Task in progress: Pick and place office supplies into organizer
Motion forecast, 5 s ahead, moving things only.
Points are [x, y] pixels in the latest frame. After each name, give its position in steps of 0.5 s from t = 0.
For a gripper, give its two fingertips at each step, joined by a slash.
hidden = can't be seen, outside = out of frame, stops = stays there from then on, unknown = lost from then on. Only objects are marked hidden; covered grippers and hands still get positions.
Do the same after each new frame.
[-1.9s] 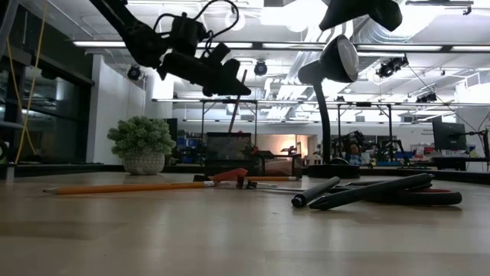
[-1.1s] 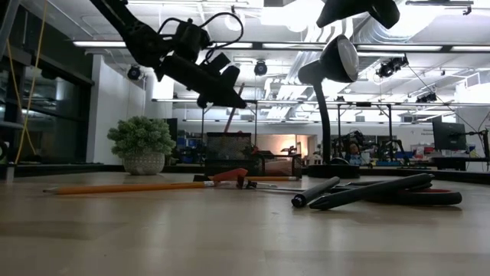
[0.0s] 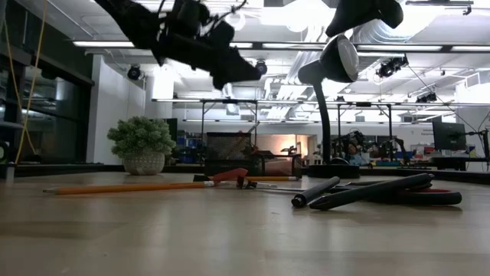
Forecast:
grey pen: [316, 192] [316, 192] [316, 192] [316, 192] [316, 192] [316, 192] [316, 192] [316, 192] [316, 192] [316, 191] [312, 183]
robot's left gripper: [261, 76]/[262, 74] [247, 62]/[247, 61] [214, 77]/[214, 76] [172, 100]/[171, 99] [190, 88]/[189, 87] [201, 76]/[200, 74] [204, 72]/[205, 71] [200, 74]/[199, 72] stops
robot's right gripper: [328, 36]/[328, 36] [347, 55]/[348, 55] [355, 96]/[355, 96] [367, 124]/[363, 123] [371, 133]/[352, 132] [383, 165]/[362, 164] [345, 147]/[321, 142] [348, 176]/[322, 170] [343, 184]/[318, 179] [339, 188]/[323, 184] [339, 190]/[335, 189]

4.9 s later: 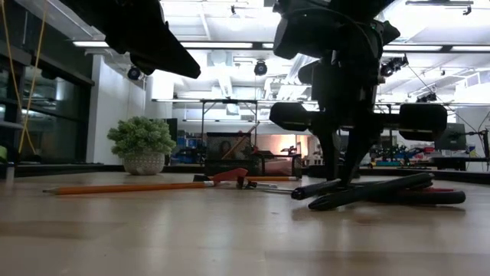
grey pen: [316, 189] [295, 159] [273, 117] [289, 101] hidden hidden hidden hidden hidden hidden hidden
robot's left gripper: [198, 75]/[198, 72] [198, 76]/[198, 74] [199, 75]/[197, 74] [207, 60]/[206, 58] [208, 4]/[209, 2] outside outside outside outside outside outside
robot's right gripper: [340, 193]/[336, 192] [324, 164]/[320, 163] [307, 111]/[305, 111] [323, 98]/[324, 98] [269, 50]/[269, 51] outside outside outside outside outside outside

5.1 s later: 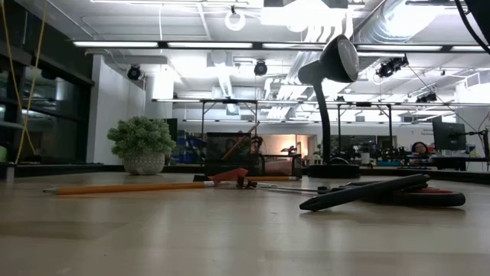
grey pen: hidden hidden hidden hidden hidden hidden hidden [224, 9] [236, 52] [236, 87] [234, 120]
robot's left gripper: outside outside outside outside outside outside outside outside [246, 40]/[246, 39] [246, 88]/[247, 87] [244, 111]/[245, 111]
robot's right gripper: outside outside outside outside outside outside [259, 5]/[257, 14] [295, 6]/[294, 9] [318, 27]/[318, 27] [320, 32]/[320, 32] [314, 30]/[314, 30]

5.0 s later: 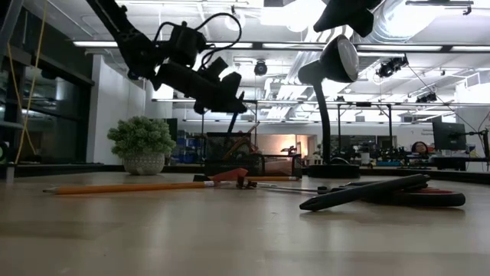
grey pen: [234, 120] [235, 139] [236, 143] stops
robot's left gripper: [244, 111]/[245, 111] [241, 115]/[244, 115] [252, 83]/[255, 81] [267, 47]/[267, 46] [228, 90]/[228, 89] [200, 104]/[199, 104] [220, 103]/[214, 106] [233, 112]/[221, 117] [232, 134]/[218, 138] [234, 146]/[220, 149] [236, 158]/[223, 161]
robot's right gripper: [314, 30]/[314, 30] [314, 30]/[314, 30] [315, 31]/[315, 32] [323, 39]/[323, 39] [316, 45]/[316, 50] [320, 72]/[320, 82] [356, 79]/[354, 89] [340, 83]/[334, 88] [351, 96]/[342, 99] [381, 98]/[374, 99] [375, 88]/[371, 89]

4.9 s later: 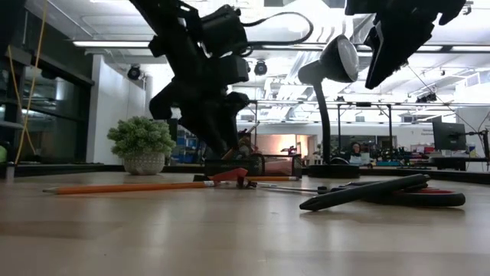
red eraser: [228, 176] [228, 176] [228, 176] [228, 176] [228, 176] [228, 176] [228, 176] [228, 176] [226, 169] [228, 138] [231, 120]
robot's left gripper: [237, 152]/[224, 155] [240, 162]/[227, 165] [240, 161]/[230, 164] [240, 170]/[227, 173] [240, 174]/[227, 178] [240, 174]/[226, 179] [236, 183]/[222, 188] [234, 186]/[223, 189] [231, 178]/[227, 178] [235, 127]/[233, 127] [237, 120]/[236, 121]
robot's right gripper: [372, 87]/[369, 88] [375, 88]/[372, 89] [365, 83]/[363, 85] [359, 80]/[359, 83] stops

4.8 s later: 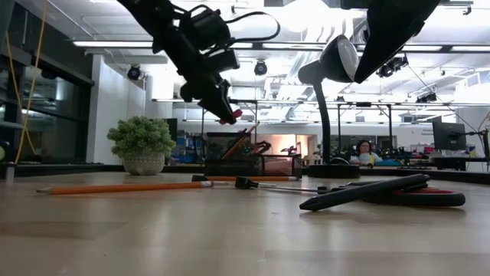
red eraser: [230, 117] [232, 124] [234, 129] [234, 129] [235, 132] [235, 145] [234, 153] stops
robot's left gripper: [234, 122]/[233, 123] [240, 121]/[239, 122] [236, 134]/[236, 135] [236, 133]/[236, 134] [236, 134]/[237, 136] [236, 133]/[237, 136] [241, 132]/[242, 134] [253, 129]/[250, 128] [237, 136]/[229, 134] [240, 125]/[236, 121] [229, 62]/[223, 55]
robot's right gripper: [358, 80]/[357, 82] [359, 80]/[358, 83] [358, 80]/[357, 82] [358, 80]/[357, 82] [357, 80]/[357, 82] [357, 80]/[356, 82] [369, 85]/[367, 87] [406, 91]/[401, 92] [404, 121]/[398, 122] [415, 121]/[399, 124] [400, 88]/[382, 97]

